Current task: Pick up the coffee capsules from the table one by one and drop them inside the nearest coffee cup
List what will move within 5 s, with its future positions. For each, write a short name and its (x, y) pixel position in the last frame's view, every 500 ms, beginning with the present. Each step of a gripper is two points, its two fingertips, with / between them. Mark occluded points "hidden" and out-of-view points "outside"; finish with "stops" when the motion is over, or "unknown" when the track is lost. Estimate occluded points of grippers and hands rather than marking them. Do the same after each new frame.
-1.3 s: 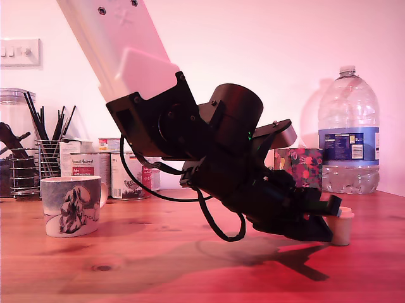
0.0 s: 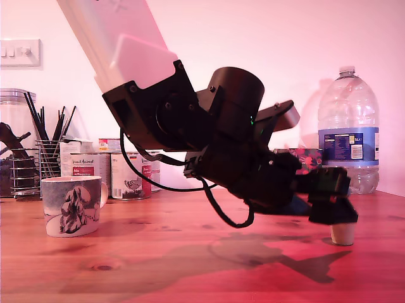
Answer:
small white coffee capsule: (342, 227) (342, 227) (342, 227) (343, 226) (345, 225) (342, 214) (337, 200) (322, 180) (258, 139) (191, 117) (125, 130)
gripper: (319, 214)/(360, 218) (320, 216)/(364, 219) (329, 212)/(372, 212) (335, 235)/(380, 237) (345, 236)/(367, 237) (348, 235)/(364, 236) (348, 231)/(364, 232) (319, 184)/(335, 183) (252, 147)/(266, 146) (191, 123)/(204, 121) (119, 144)/(131, 143)

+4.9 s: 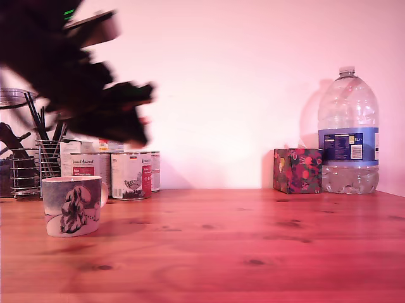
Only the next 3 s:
small white coffee capsule: (135, 131) (85, 125) (56, 126) (58, 137) (61, 149) (63, 154) hidden
gripper: (133, 143)/(145, 142) (73, 132)/(86, 132) (53, 133)/(66, 133) (58, 163)/(71, 163) (54, 161)/(67, 161) (55, 168)/(68, 168) (56, 164)/(79, 162)

